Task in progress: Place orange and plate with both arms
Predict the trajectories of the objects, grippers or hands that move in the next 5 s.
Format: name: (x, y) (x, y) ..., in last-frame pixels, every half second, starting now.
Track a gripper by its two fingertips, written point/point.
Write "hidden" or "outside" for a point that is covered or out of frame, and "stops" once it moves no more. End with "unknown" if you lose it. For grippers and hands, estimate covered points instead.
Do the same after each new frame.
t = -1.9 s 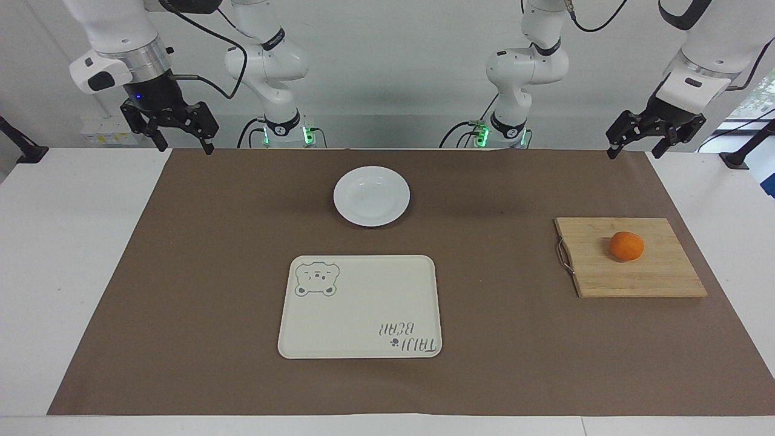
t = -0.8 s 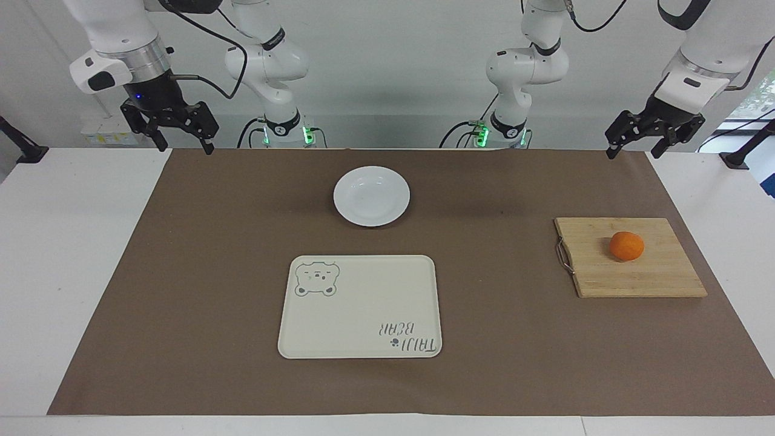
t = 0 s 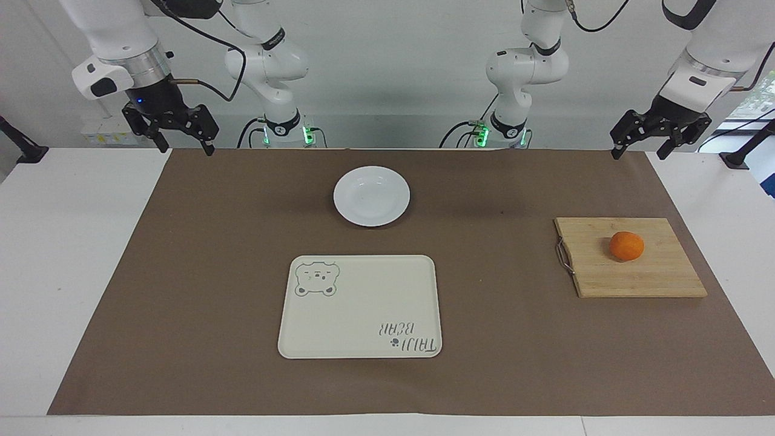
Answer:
robot's left gripper: (618, 156)/(660, 155) (633, 165)/(675, 165) (649, 194)/(690, 195) (643, 216)/(682, 218) (630, 241)/(665, 243) (617, 246)/(650, 247) (614, 248)/(646, 249) stops

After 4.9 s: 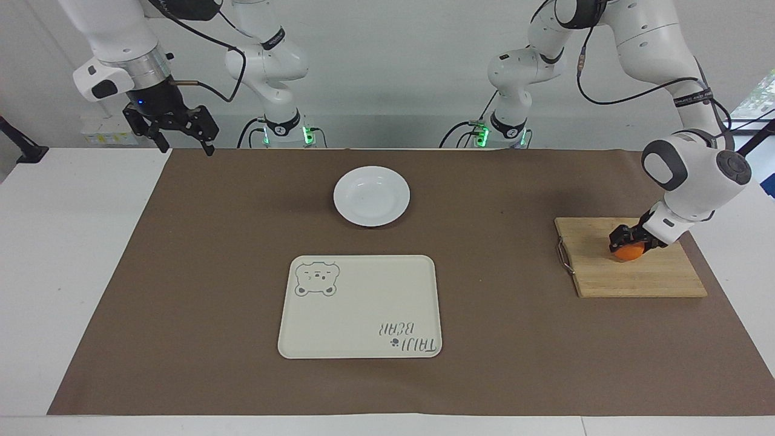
orange: (628, 247) (630, 246) (622, 245) (561, 243) (484, 232) (415, 213) (381, 190) (372, 191) stops
robot's left gripper: (614, 249)/(643, 250) (617, 249)/(643, 250) (615, 249)/(642, 251) (566, 244)/(595, 246) (476, 241)/(505, 245) (392, 212)/(418, 216) (366, 188)/(390, 193) (355, 193)/(384, 197) (373, 185)/(404, 188) (447, 206)/(481, 206) (513, 200)/(550, 202)
robot's right gripper: (167, 150)/(209, 153) (167, 150)/(209, 153) (167, 150)/(209, 153) (167, 150)/(209, 153) (168, 150)/(210, 153) (168, 150)/(210, 153) (168, 150)/(210, 153) (170, 150)/(211, 153) (187, 156)/(227, 155) (234, 190)/(270, 185) (292, 209)/(321, 201)

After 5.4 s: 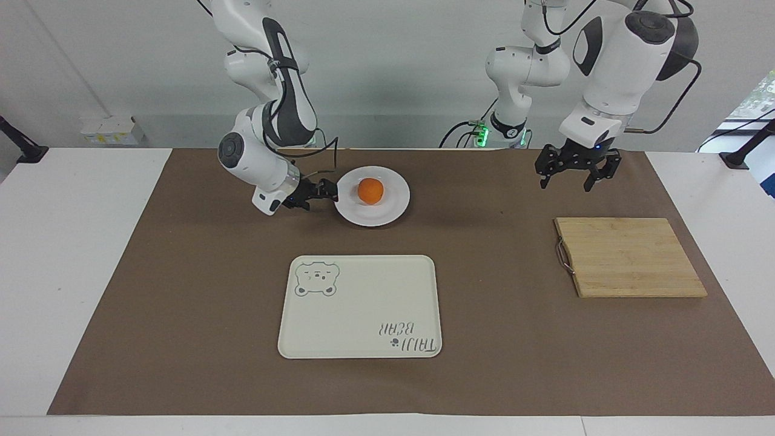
orange: (371, 190) (371, 190) (372, 190) (374, 192) (385, 211) (396, 223) (391, 238) (378, 274) (377, 294) stops
white plate: (372, 196) (372, 196) (373, 196) (375, 196) (371, 204) (380, 215) (373, 232) (362, 264) (362, 283) stops
robot's left gripper: (552, 186)/(593, 188) (589, 187)/(632, 187) (604, 180)/(648, 181) (607, 171)/(650, 170) (608, 164)/(652, 164) stops
robot's right gripper: (316, 206)/(341, 198) (329, 201)/(352, 194) (340, 198)/(349, 196) (345, 198)/(348, 197) (339, 206)/(342, 205) (347, 216)/(349, 215) (337, 233)/(339, 232) (325, 262)/(326, 261) (323, 283)/(324, 282) stops

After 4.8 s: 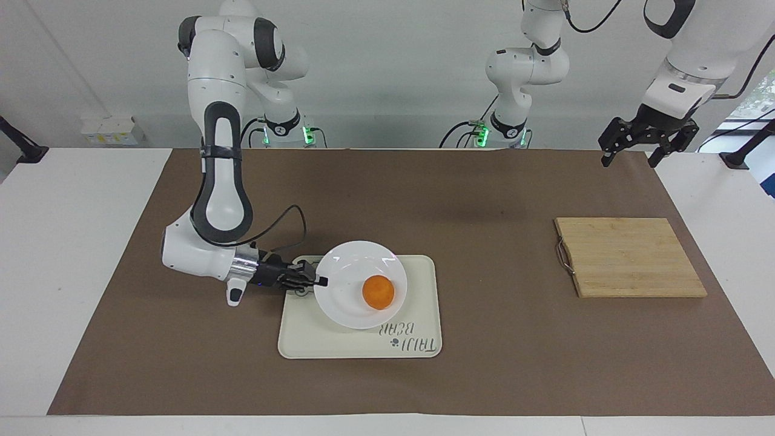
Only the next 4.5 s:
robot's right gripper: (324, 284)/(326, 283) (327, 286)/(329, 285) (325, 288)/(329, 286) (289, 292)/(312, 281) (241, 276)/(278, 267) (196, 249)/(234, 255) (157, 202)/(198, 209) (155, 156)/(198, 161) (158, 142)/(202, 146) (166, 144)/(210, 147)

